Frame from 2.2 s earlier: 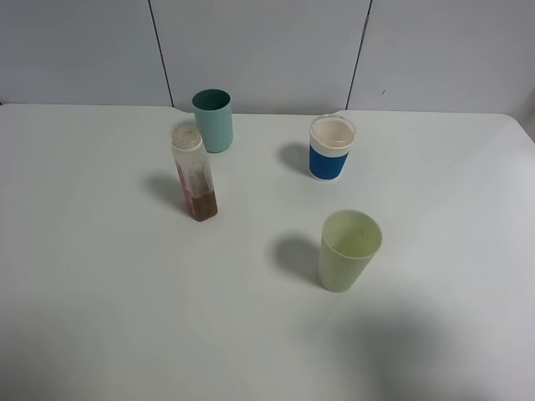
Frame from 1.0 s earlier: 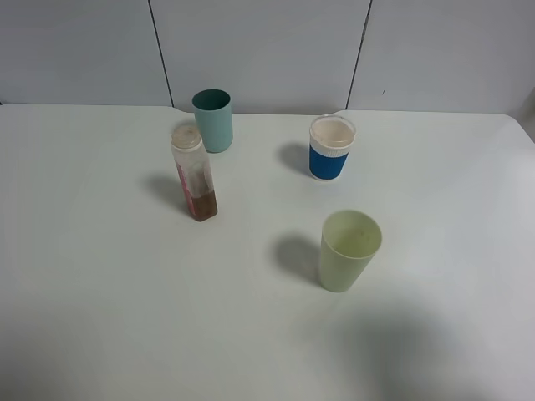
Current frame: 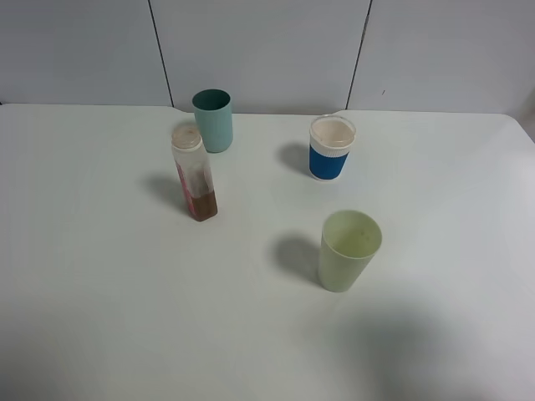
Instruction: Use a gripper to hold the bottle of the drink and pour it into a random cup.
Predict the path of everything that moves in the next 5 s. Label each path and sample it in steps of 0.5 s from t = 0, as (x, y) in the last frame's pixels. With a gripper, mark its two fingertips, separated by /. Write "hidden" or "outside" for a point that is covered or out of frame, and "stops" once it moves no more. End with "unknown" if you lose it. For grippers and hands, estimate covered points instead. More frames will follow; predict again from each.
black robot gripper: outside outside outside outside outside outside outside outside (35, 240)/(18, 225) (70, 232)/(49, 215) (78, 214)/(58, 199)

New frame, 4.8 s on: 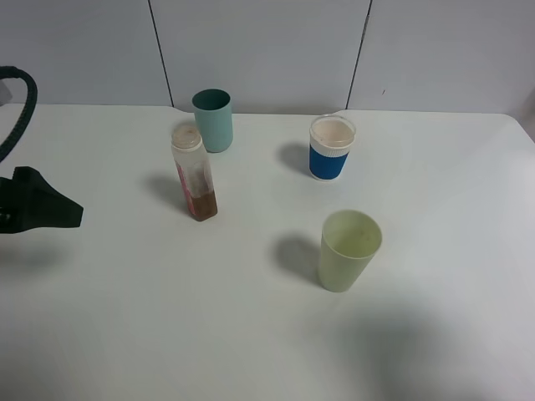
black robot gripper: (82, 217)/(61, 202) (68, 208)/(51, 193) (102, 204)/(82, 190) (133, 222)/(115, 205) (146, 232)/(129, 211) (151, 226)/(133, 208) (174, 217)/(154, 201) (196, 225)/(172, 207) (209, 213)/(183, 197) (207, 215)/(181, 199) (221, 205)/(191, 188)

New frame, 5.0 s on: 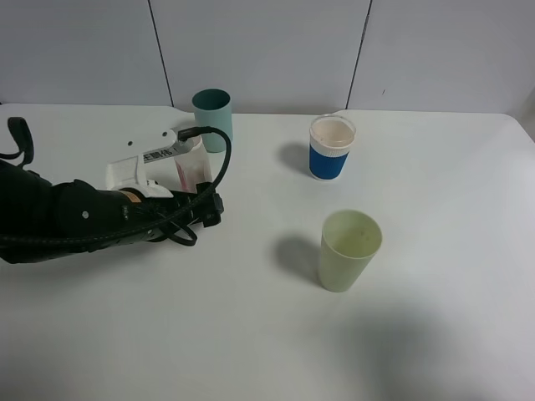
black robot gripper: (222, 204)/(191, 187) (238, 188)/(202, 173) (245, 188)/(206, 172) (250, 188)/(210, 171) (246, 182)/(202, 167) (235, 172)/(188, 160) (235, 179)/(179, 161) (234, 189)/(171, 164) (227, 202)/(164, 166) (224, 201)/(163, 168) (225, 193)/(164, 166)

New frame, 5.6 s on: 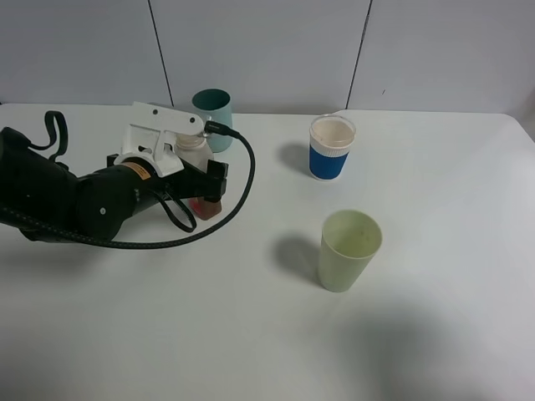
clear bottle of brown drink: (199, 173) (189, 171) (175, 169) (166, 167) (166, 167) (166, 167) (164, 166) (169, 167) (166, 163) (165, 134) (163, 115)
black robot gripper: (226, 184)/(166, 163) (214, 194)/(156, 168) (197, 205)/(141, 177) (191, 202)/(135, 180) (197, 197)/(141, 179) (201, 199)/(145, 180) (202, 198)/(151, 182) (202, 207)/(150, 182) (194, 205)/(147, 176) (192, 176)/(144, 151) (190, 157)/(141, 135)

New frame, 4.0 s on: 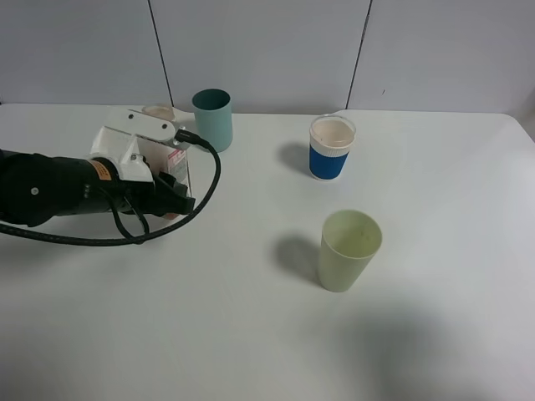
clear bottle of brown drink: (166, 163) (165, 134) (163, 115) (172, 109) (200, 126) (210, 154) (227, 170) (249, 180) (268, 193) (280, 202) (288, 205)
black robot gripper: (194, 205)/(147, 176) (192, 176)/(144, 151) (190, 157)/(141, 135) (198, 155)/(148, 132) (225, 182)/(172, 151) (236, 215)/(177, 174) (253, 235)/(187, 182) (271, 243)/(207, 178) (282, 253)/(227, 179) (285, 259)/(239, 180) (282, 260)/(251, 179)

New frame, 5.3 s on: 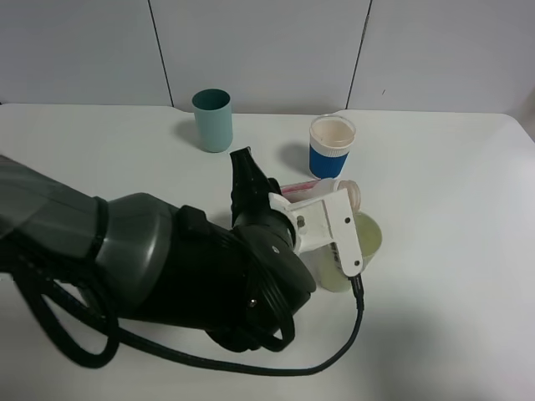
clear bottle of brown drink: (293, 208) (292, 200) (290, 197) (288, 195) (283, 194) (285, 194) (280, 186) (287, 189) (287, 187) (293, 179) (293, 177)
black robot gripper: (280, 261)/(258, 180) (276, 253)/(262, 171) (273, 250)/(264, 167) (269, 247)/(266, 163) (264, 247)/(261, 163) (265, 246)/(264, 162) (254, 237)/(265, 154) (258, 240)/(273, 157) (256, 238)/(275, 155) (261, 229)/(283, 146) (258, 226)/(284, 144)

